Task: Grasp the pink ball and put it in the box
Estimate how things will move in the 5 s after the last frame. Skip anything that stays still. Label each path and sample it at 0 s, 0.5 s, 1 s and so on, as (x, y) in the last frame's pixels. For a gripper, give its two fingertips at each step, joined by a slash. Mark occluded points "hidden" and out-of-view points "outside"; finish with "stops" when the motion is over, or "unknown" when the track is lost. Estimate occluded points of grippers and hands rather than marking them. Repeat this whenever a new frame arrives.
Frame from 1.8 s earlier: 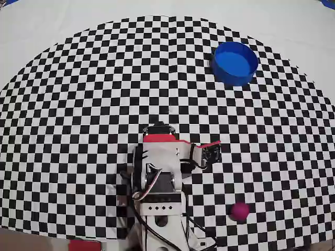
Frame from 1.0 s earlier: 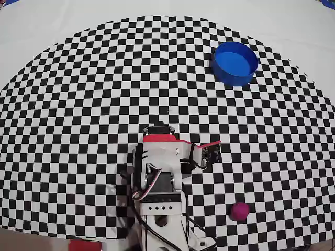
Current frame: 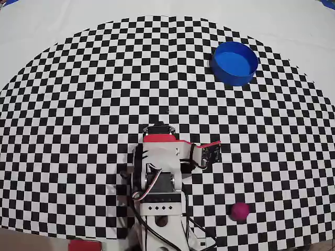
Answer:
gripper: (164, 111)/(164, 111) (164, 111)/(164, 111) (164, 111)/(164, 111) (164, 111)/(164, 111) (164, 111)/(164, 111) (160, 111)/(160, 111) (159, 111)/(159, 111) (162, 100)/(161, 94) (166, 73)/(153, 59) (173, 69)/(145, 65) (186, 68)/(157, 66)

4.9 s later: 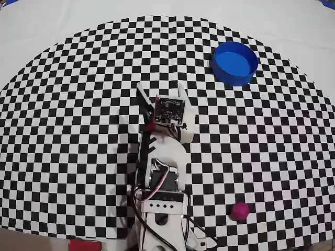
gripper: (181, 67)/(153, 66) (211, 72)/(183, 65) (253, 89)/(228, 76) (283, 112)/(261, 93) (309, 148)/(294, 124) (320, 172)/(309, 146) (322, 182)/(314, 155) (323, 187)/(316, 159) (318, 192)/(311, 165) (311, 197)/(305, 172) (300, 204)/(295, 180)

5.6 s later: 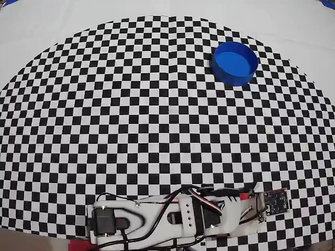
gripper: (287, 210)/(282, 187) (275, 215)/(271, 192) (267, 217)/(262, 194) (266, 219)/(262, 197) (267, 219)/(263, 196) (267, 219)/(263, 196) (267, 219)/(263, 196) (270, 218)/(268, 209) (289, 214)/(287, 204) (307, 207)/(306, 197) (318, 203)/(317, 192)

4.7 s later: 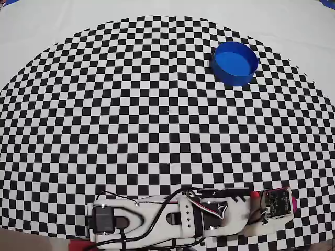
pink ball: (287, 204) (293, 202) (292, 186) (281, 157) (261, 131) (238, 111) (221, 101) (214, 98) (211, 94) (213, 88) hidden
gripper: (313, 205)/(312, 194) (319, 203)/(317, 191) (318, 183)/(315, 171) (307, 153)/(301, 142) (285, 120)/(276, 112) (260, 94)/(249, 88) (239, 82)/(227, 77) (231, 79)/(220, 75) (228, 76)/(217, 72) (232, 67)/(220, 64) (234, 62)/(223, 58)

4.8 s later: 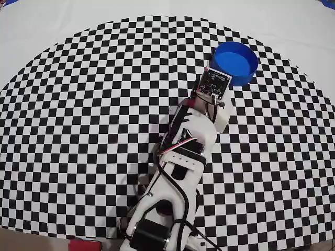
gripper: (233, 64)/(222, 60) (234, 59)/(224, 56) (233, 52)/(223, 49) (234, 46)/(224, 43) (233, 41)/(223, 38) (234, 40)/(225, 37) (243, 44)/(234, 40) (247, 39)/(237, 36) (249, 39)/(240, 36) (252, 39)/(243, 36) (256, 39)/(248, 35)

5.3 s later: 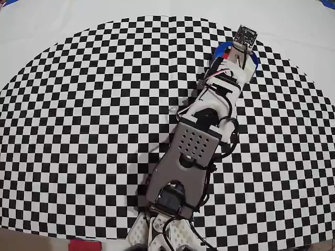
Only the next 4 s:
gripper: (257, 37)/(249, 34) (258, 38)/(250, 35) (258, 39)/(250, 36) (258, 40)/(250, 36) (258, 41)/(246, 36) (256, 38)/(233, 25) (244, 29)/(233, 11) (189, 51)/(189, 51) (164, 94)/(164, 94)

